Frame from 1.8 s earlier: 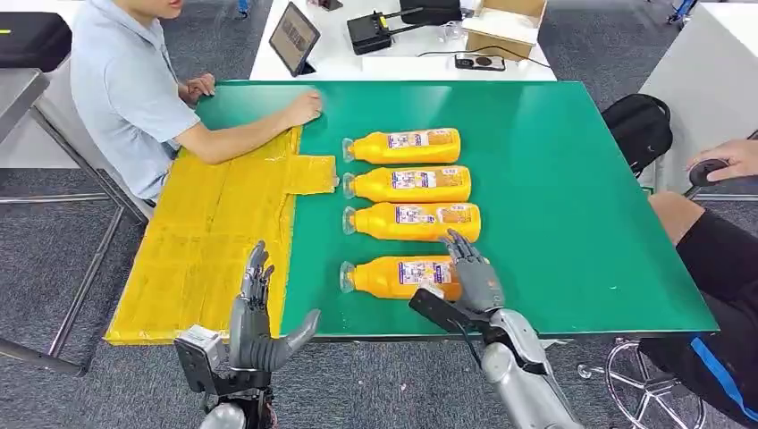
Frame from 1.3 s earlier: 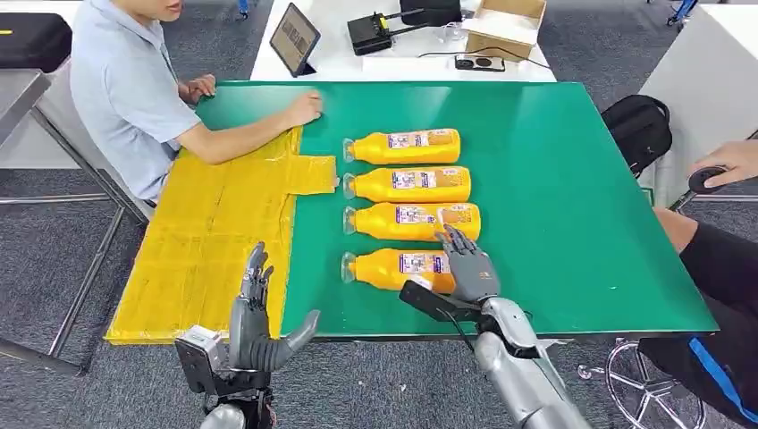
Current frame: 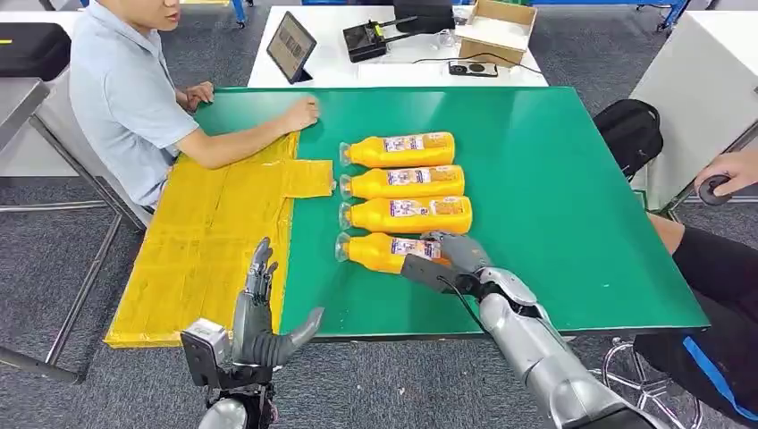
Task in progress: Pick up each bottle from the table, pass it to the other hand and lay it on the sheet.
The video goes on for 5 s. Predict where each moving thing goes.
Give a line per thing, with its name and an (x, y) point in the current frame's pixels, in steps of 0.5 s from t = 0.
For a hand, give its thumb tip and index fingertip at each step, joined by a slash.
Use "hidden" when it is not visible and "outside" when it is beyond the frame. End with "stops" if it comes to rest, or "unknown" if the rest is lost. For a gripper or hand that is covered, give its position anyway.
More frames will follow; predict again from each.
orange detergent bottle: (400, 254) (383, 252) (366, 251) (341, 256) (291, 278) (267, 286) (261, 282) (256, 268) (251, 238) (245, 231) (240, 241)
left robot hand: (320, 309)/(267, 238) (324, 317)/(275, 245) (329, 324)/(284, 252) (333, 326)/(290, 258) (327, 312)/(283, 250) (312, 307)/(281, 241) (300, 299)/(280, 257) (289, 282)/(274, 257) (261, 261)/(254, 212) (251, 256)/(257, 208) (255, 266)/(256, 211)
right robot hand: (424, 271)/(424, 236) (406, 279)/(410, 238) (389, 286)/(397, 240) (364, 297)/(375, 245) (327, 321)/(330, 259) (312, 338)/(308, 266) (308, 354)/(312, 262) (331, 377)/(346, 255) (388, 390)/(395, 244) (383, 383)/(375, 244) (379, 372)/(368, 241)
left hand with red bead bracelet: outside outside outside outside outside outside outside outside (687, 282)/(664, 287) (644, 286)/(621, 292) (671, 282)/(634, 291)

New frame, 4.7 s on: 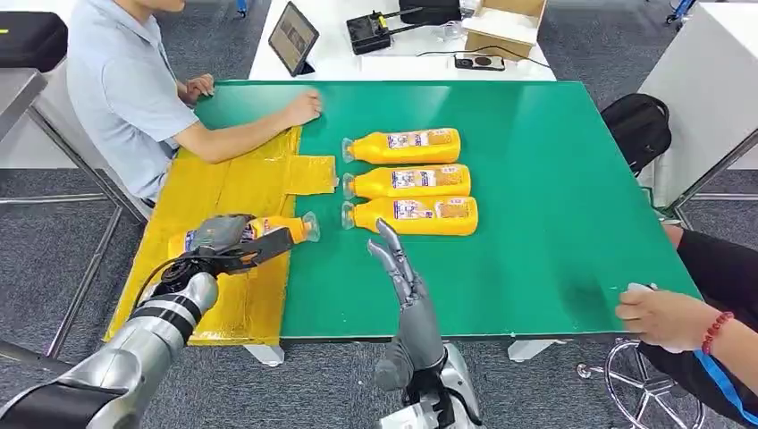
orange detergent bottle: (240, 239) (240, 242) (240, 242) (240, 240) (237, 213) (233, 186) (235, 161) (245, 137) (246, 133) stops
orange detergent bottle: (411, 216) (411, 216) (411, 216) (411, 217) (414, 236) (417, 255) (418, 261) (417, 250) (402, 242) (379, 245) (352, 257)
left robot hand: (251, 263)/(252, 217) (259, 267)/(259, 204) (272, 234)/(243, 172) (231, 191)/(171, 144) (212, 206)/(137, 163) (193, 222)/(104, 183) (188, 233)/(96, 195) (199, 240)/(116, 200) (224, 263)/(152, 214) (277, 302)/(223, 234) (311, 316)/(264, 245)
right robot hand: (380, 379)/(370, 243) (378, 366)/(367, 239) (376, 363)/(369, 239) (362, 368)/(369, 249) (393, 335)/(400, 241) (424, 302)/(430, 232) (439, 280)/(445, 228) (434, 270)/(441, 230) (418, 276)/(428, 231) (389, 294)/(407, 238) (363, 305)/(382, 243)
right hand of person in light blue shirt: (313, 92)/(322, 102) (313, 92)/(322, 101) (317, 92)/(326, 100) (359, 204)/(362, 219) (329, 186)/(333, 201) (298, 168)/(303, 184) (286, 159)/(292, 172) (296, 159)/(302, 168) stops
right hand of person in black shorts: outside outside outside (752, 170)/(742, 157) (728, 176)/(716, 163) (704, 183)/(689, 169) (694, 185)/(678, 172) (700, 183)/(685, 172) (734, 178)/(721, 173) (755, 212)/(750, 197) (754, 240)/(750, 224)
left hand with red bead bracelet: (649, 289)/(621, 296) (689, 274)/(647, 286) (713, 249)/(686, 274) outside outside outside outside outside outside outside outside

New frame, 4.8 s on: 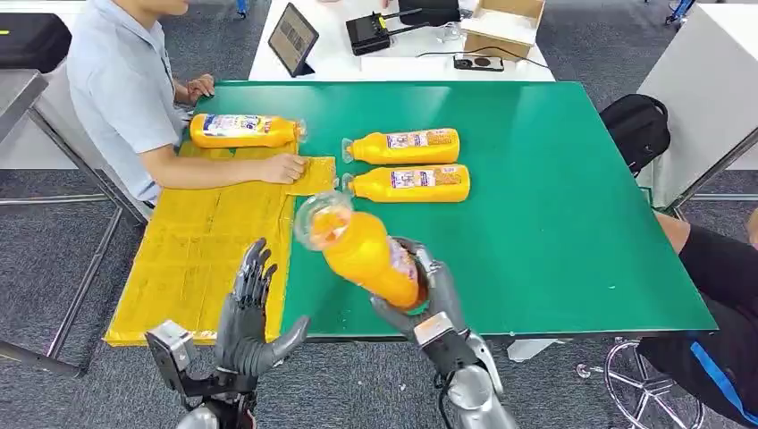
orange detergent bottle: (366, 254) (337, 262) (311, 268) (295, 271) (284, 276) (288, 278) (270, 266) (242, 199) (234, 214) (238, 241) (243, 251)
left robot hand: (307, 318)/(262, 241) (315, 314)/(266, 249) (323, 312)/(272, 256) (329, 320)/(280, 256) (320, 313)/(293, 247) (321, 309)/(297, 254) (315, 289)/(293, 239) (265, 225)/(234, 182) (245, 236)/(235, 194) (235, 262)/(243, 214) (246, 275)/(252, 223)
right robot hand: (374, 301)/(396, 241) (350, 309)/(366, 246) (327, 316)/(339, 252) (311, 319)/(323, 257) (306, 326)/(314, 263) (302, 338)/(319, 266) (296, 347)/(309, 261) (301, 342)/(308, 248) (296, 348)/(297, 254) (294, 351)/(290, 258) (293, 348)/(288, 255)
right hand of person in black shorts: (754, 241)/(750, 225) (754, 239)/(750, 223) (754, 237)/(750, 222) outside (756, 293)/(753, 276) (753, 290)/(747, 276) (750, 281)/(742, 268) (751, 275)/(742, 261) stops
left hand with red bead bracelet: outside outside outside outside outside outside outside (725, 325)/(694, 338) (700, 317)/(672, 328) (685, 304)/(660, 315) (697, 288)/(670, 297)

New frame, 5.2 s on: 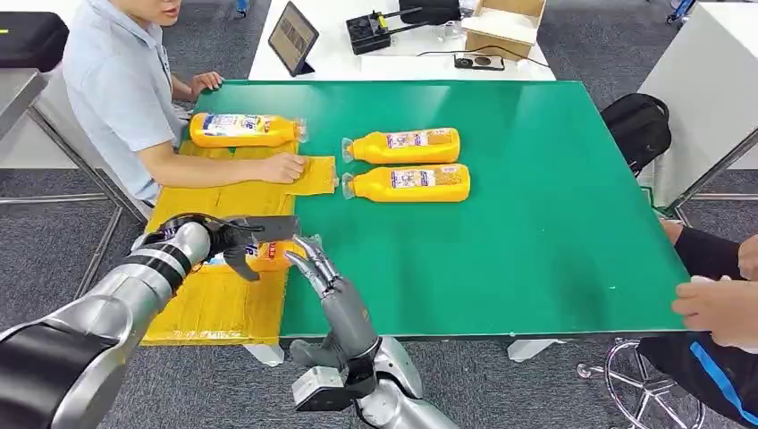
orange detergent bottle: (244, 252) (244, 250) (243, 250) (243, 249) (243, 249) (237, 181) (239, 157) stops
orange detergent bottle: (407, 184) (407, 184) (410, 220) (413, 256) (414, 270) (411, 265) (408, 261) (403, 252) (396, 239) (385, 235) (354, 257)
left robot hand: (256, 279)/(258, 225) (280, 238)/(280, 180) (260, 254)/(228, 193) (240, 269)/(177, 207) (241, 268)/(171, 202) (258, 262)/(197, 197) (264, 265)/(210, 202) (267, 263)/(217, 200) (271, 265)/(225, 206) (290, 300)/(248, 247) (331, 337)/(292, 267)
right robot hand: (293, 347)/(287, 254) (293, 351)/(287, 258) (348, 338)/(360, 258) (403, 326)/(433, 257) (432, 311)/(455, 247) (434, 292)/(447, 229) (432, 282)/(442, 224) (431, 273)/(436, 227) (426, 272)/(431, 228) (405, 284)/(422, 236) (379, 307)/(395, 252)
right hand of person in light blue shirt: (300, 156)/(306, 164) (300, 156)/(306, 164) (325, 196)/(332, 211) (351, 236)/(359, 259) (323, 227)/(330, 262) (288, 170)/(294, 190) (289, 163)/(292, 175) (291, 180)/(295, 189) (292, 190)/(298, 199) stops
right hand of person in black shorts: (749, 275)/(740, 261) (739, 252)/(732, 268) (729, 222)/(716, 226) (719, 192)/(700, 184) (706, 181)/(686, 167) (696, 192)/(678, 176) (692, 198)/(678, 180) (693, 193)/(677, 180) (704, 182)/(687, 180) (736, 191)/(726, 204) (746, 239)/(735, 248)
left hand with red bead bracelet: (706, 281)/(678, 289) (749, 267)/(734, 282) outside outside outside outside outside outside outside outside outside

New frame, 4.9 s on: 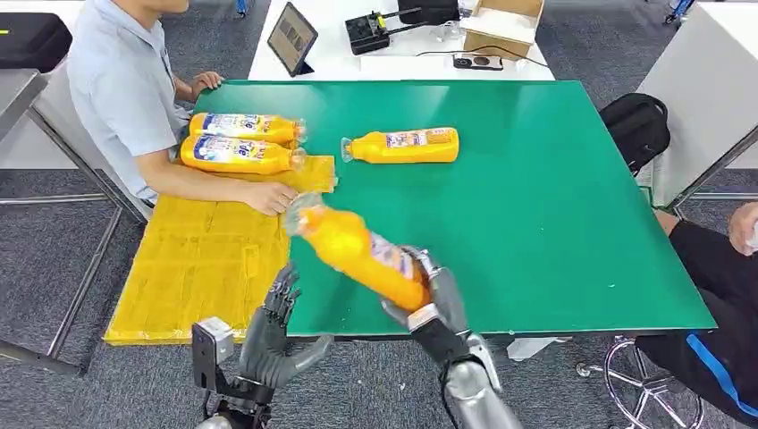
orange detergent bottle: (361, 254) (326, 269) (291, 285) (262, 292) (250, 264) (227, 226) (261, 215) (261, 224) (251, 237) (257, 236) (257, 237)
orange detergent bottle: (403, 146) (403, 146) (403, 146) (403, 146) (403, 146) (403, 146) (403, 146) (403, 146) (403, 146) (403, 146) (406, 167)
left robot hand: (332, 338)/(291, 265) (328, 336)/(296, 271) (324, 334)/(302, 276) (320, 328)/(304, 277) (308, 300)/(289, 257) (280, 263)/(246, 233) (276, 254)/(246, 212) (254, 257)/(237, 210) (241, 267)/(241, 213) (257, 269)/(259, 203) (249, 262)/(229, 202)
right robot hand: (385, 303)/(403, 249) (355, 321)/(365, 263) (325, 339)/(328, 277) (301, 360)/(301, 287) (304, 387)/(310, 283) (317, 390)/(310, 288) (327, 385)/(316, 282) (329, 383)/(313, 283) (328, 380)/(306, 284) (331, 374)/(304, 282) (340, 367)/(320, 279)
right hand of person in light blue shirt: (291, 188)/(297, 197) (292, 188)/(298, 196) (292, 188)/(298, 196) (293, 187)/(298, 196) (292, 187)/(298, 195) (290, 184)/(296, 192) (291, 177)/(296, 185) (296, 174)/(301, 182) (300, 173)/(306, 183) (300, 172)/(306, 182) (312, 184)/(318, 196)
right hand of person in black shorts: (745, 235)/(734, 245) (749, 255)/(740, 257) (753, 276)/(745, 268) (756, 290)/(750, 274) (756, 279)/(751, 263) outside (756, 258)/(753, 245) (756, 258)/(752, 246) (756, 258)/(751, 246) (754, 257)/(747, 245) (748, 241)/(735, 230)
left hand with red bead bracelet: outside outside outside outside outside (744, 329)/(735, 339) (680, 309)/(658, 314) (647, 297)/(619, 302) (653, 287)/(621, 292) (686, 263)/(652, 274) (705, 243)/(679, 267)

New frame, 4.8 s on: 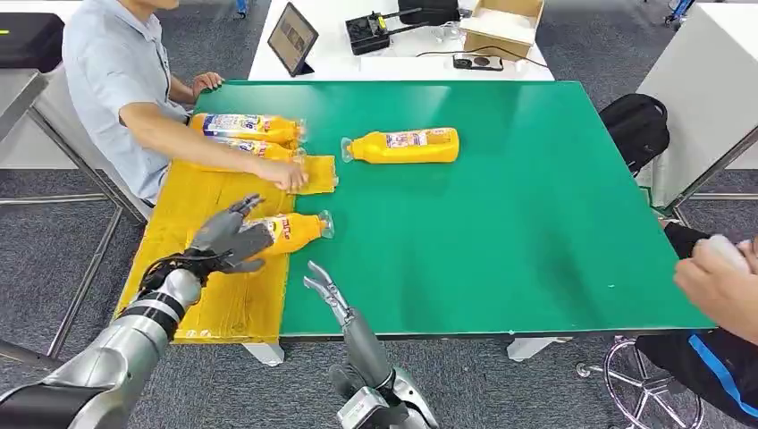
orange detergent bottle: (257, 237) (257, 238) (257, 238) (254, 238) (232, 197) (227, 186) stops
orange detergent bottle: (403, 146) (411, 200) (419, 253) (418, 260) (418, 260) (418, 259) (418, 257) (422, 251) (396, 252) (370, 252) (345, 252)
left robot hand: (262, 263)/(259, 196) (231, 260)/(182, 211) (199, 258)/(105, 226) (201, 271)/(100, 239) (224, 266)/(129, 228) (235, 268)/(151, 229) (244, 274)/(172, 233) (243, 275)/(174, 236) (278, 292)/(218, 244) (314, 310)/(263, 252) (349, 327)/(307, 261)
right robot hand: (333, 372)/(304, 281) (352, 359)/(344, 276) (371, 346)/(384, 271) (409, 318)/(424, 252) (419, 295)/(428, 228) (422, 286)/(429, 227) (424, 280)/(429, 232) (429, 273)/(434, 233) (405, 278)/(412, 234) (381, 283)/(391, 235) (358, 288)/(370, 236)
right hand of person in light blue shirt: (301, 169)/(307, 179) (330, 206)/(335, 222) (359, 242)/(363, 265) (315, 215)/(324, 244) (270, 176)/(279, 204) (237, 191)/(242, 213) (203, 222)/(204, 235) stops
right hand of person in black shorts: (750, 256)/(739, 245) (744, 218)/(729, 206) (739, 181)/(719, 167) (707, 186)/(685, 172) (694, 189)/(675, 173) (696, 183)/(682, 165) (701, 174)/(692, 155) (713, 173)/(693, 162) (723, 202)/(705, 199) (733, 231)/(717, 237) (744, 261)/(730, 274)

